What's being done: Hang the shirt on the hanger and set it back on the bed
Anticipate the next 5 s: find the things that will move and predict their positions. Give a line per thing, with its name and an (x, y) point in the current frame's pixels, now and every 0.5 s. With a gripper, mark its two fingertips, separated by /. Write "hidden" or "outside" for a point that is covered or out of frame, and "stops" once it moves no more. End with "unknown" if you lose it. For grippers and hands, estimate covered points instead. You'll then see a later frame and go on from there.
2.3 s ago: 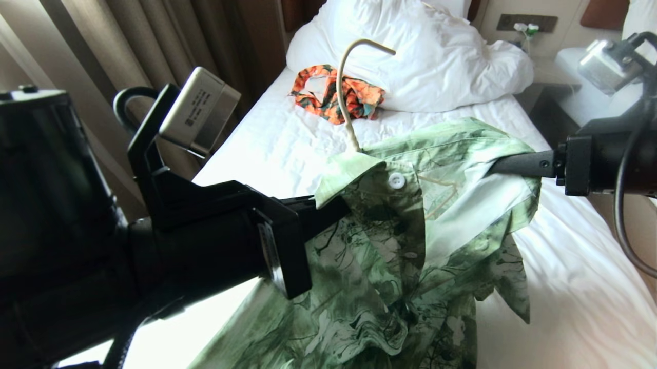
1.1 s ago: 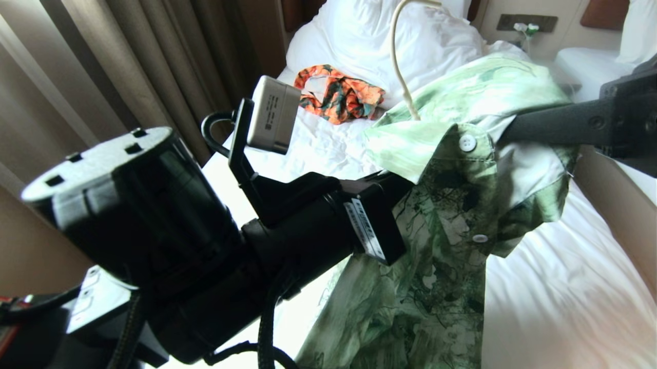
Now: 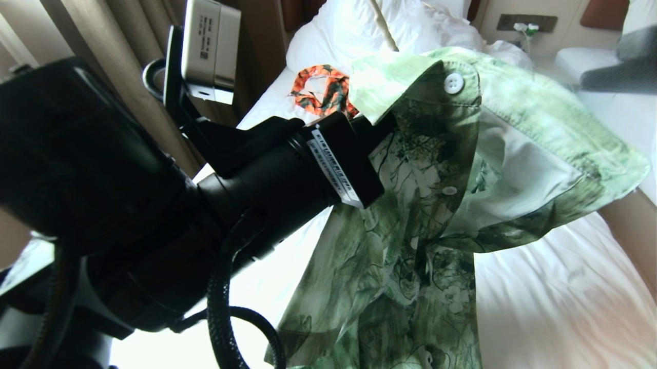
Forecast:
green patterned shirt: (436, 210) (415, 215) (433, 217) (457, 224) (463, 227) (467, 221) (467, 220) (457, 220) (460, 220) (451, 221) (447, 228)
beige wire hanger: (413, 87) (428, 83) (457, 91) (490, 105) (497, 109) (493, 103) (495, 100) (491, 100) (493, 100) (499, 101) (503, 108)
robot's left gripper: (400, 111)/(404, 110) (414, 94)/(419, 92) (449, 112)/(454, 111) (491, 130)/(496, 129) (496, 134)/(502, 134) (490, 127)/(496, 127) (488, 107)/(491, 106) (483, 97)/(485, 96) (449, 106)/(500, 97) (406, 123)/(491, 121) (388, 122)/(481, 130)
robot's right gripper: (619, 45)/(580, 79) outside outside (567, 53)/(572, 33) (491, 70)/(514, 36) (457, 60)/(466, 50) (455, 60)/(456, 59) (453, 59)/(454, 58) (453, 58)/(454, 57) (462, 54)/(464, 52) (472, 50)/(474, 48)

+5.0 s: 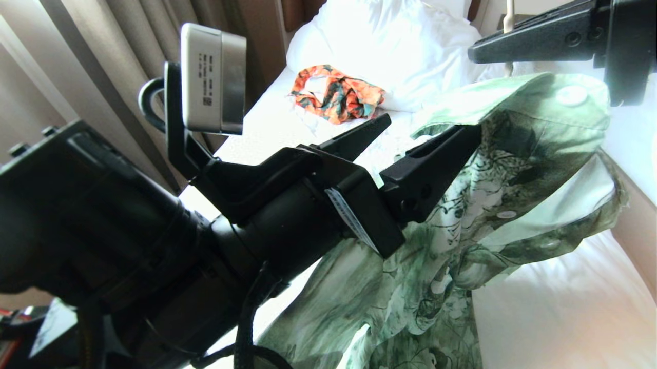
green patterned shirt: (447, 228) (431, 235) (426, 237) (433, 231) (443, 223) (461, 206) (469, 190) (469, 186) stops
beige wire hanger: (503, 108) (501, 108) (499, 106) (506, 100) (518, 92) (541, 68) (535, 58) (531, 56) (527, 56) (524, 57) (524, 62)
robot's left gripper: (388, 122)/(481, 130) (374, 146)/(467, 177) (259, 132)/(317, 155) (133, 128)/(138, 128) (83, 153)/(83, 153) (29, 191)/(30, 191) outside outside (13, 215)/(13, 215) (163, 179)/(164, 179) (234, 157)/(259, 166)
robot's right gripper: (472, 50)/(474, 48) (484, 43)/(485, 42) (489, 38)/(490, 36) (507, 42)/(509, 40) (536, 24)/(537, 23) outside outside outside outside outside outside

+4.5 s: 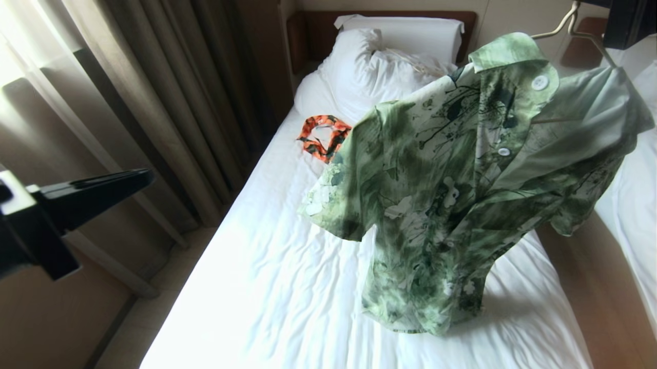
green patterned shirt: (467, 181) (469, 184) (471, 187) (472, 189) (474, 188) (470, 189) (462, 191) (457, 192) (457, 191) (470, 190) (479, 169)
beige wire hanger: (524, 56) (524, 62) (524, 69) (524, 72) (524, 69) (525, 69) (525, 65) (526, 61) (528, 59) (530, 58) (530, 34)
robot's left gripper: (153, 180)/(154, 180) (231, 158)/(254, 167) (283, 153)/(326, 168) (324, 159)/(375, 179) (344, 169)/(380, 185) (347, 172)/(348, 173) (320, 184)/(321, 184) (309, 194)/(310, 194) (309, 198)/(310, 198) (289, 185)/(315, 197) (218, 206)/(220, 206)
robot's right gripper: outside outside (544, 15)/(546, 13) (541, 17)/(544, 16) (543, 13)/(546, 11) (543, 15)/(546, 14) (549, 8)/(552, 7) outside outside outside outside

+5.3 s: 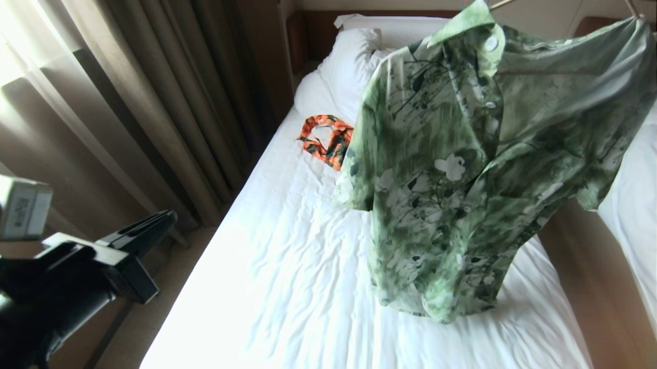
green patterned shirt: (483, 156) (476, 145) (469, 134) (464, 125) (464, 124) (463, 125) (448, 143) (422, 178) (410, 193) (406, 196) (403, 198)
beige wire hanger: (529, 18) (520, 15) (510, 11) (503, 8) (504, 7) (503, 8) (478, 24) (443, 66) (421, 83) (412, 85) (407, 86)
robot's left gripper: (174, 218)/(175, 218) (113, 256)/(114, 256) (80, 264)/(81, 264) (63, 266)/(64, 266) (50, 266)/(51, 266) (47, 258)/(48, 258) (102, 192)/(103, 193) (244, 163)/(245, 163) (349, 160)/(358, 160) (356, 147)/(399, 148) (351, 142)/(395, 144)
robot's right gripper: outside outside outside outside outside outside outside (461, 3)/(463, 2) (430, 44)/(432, 43) (421, 45)/(423, 44) (417, 45)/(420, 44)

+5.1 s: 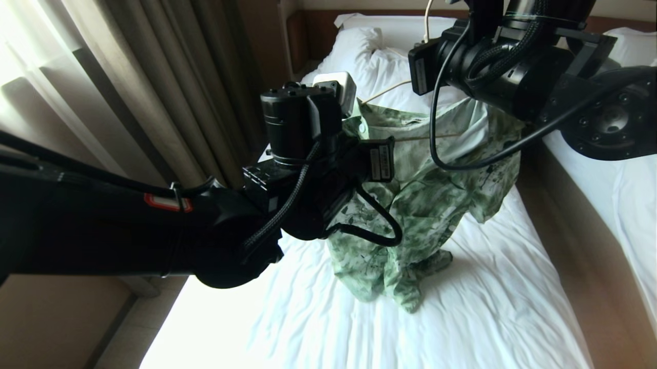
green patterned shirt: (402, 198) (407, 197) (397, 191) (386, 183) (389, 186) (391, 190) (388, 193) (397, 198) (411, 209) (408, 226) (407, 246)
beige wire hanger: (407, 86) (413, 86) (422, 85) (418, 86) (415, 94) (411, 104) (405, 109) (401, 111) (395, 114) (382, 127) (374, 155)
robot's left gripper: (353, 142)/(392, 143) (352, 131)/(353, 131) (302, 136)/(303, 136) (259, 167)/(260, 167) (268, 181)/(268, 181) (254, 197)/(279, 196) (241, 199)/(282, 198) (238, 202)/(286, 202) (243, 205)/(288, 204) (197, 232)/(199, 232) (169, 237)/(170, 236)
robot's right gripper: (418, 45)/(420, 44) (424, 45)/(427, 44) (446, 42)/(448, 41) (456, 43)/(458, 42) (446, 53)/(448, 52) (434, 66)/(436, 65) (425, 74)/(427, 74) (421, 77)/(423, 76) (420, 74)/(422, 73) (415, 96)/(416, 96) (412, 108)/(414, 109)

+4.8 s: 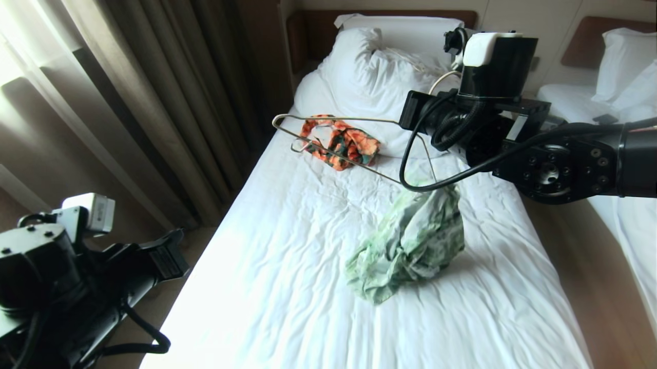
green patterned shirt: (408, 243) (405, 250) (403, 258) (401, 264) stops
beige wire hanger: (370, 138) (381, 180) (393, 222) (405, 261) (408, 263) (412, 265) stops
robot's left gripper: (178, 235)/(179, 235) (157, 238)/(158, 238) (146, 251)/(147, 251) (145, 257)/(146, 257) (143, 260)/(144, 260) (131, 274)/(132, 274) (103, 293)/(104, 293) outside outside outside outside
robot's right gripper: (416, 105)/(418, 105) (418, 136)/(420, 137) (430, 199)/(432, 198) (427, 233)/(428, 233) (423, 242)/(438, 236) (439, 251)/(466, 239) (504, 215)/(505, 215) (651, 195)/(653, 195) outside outside outside

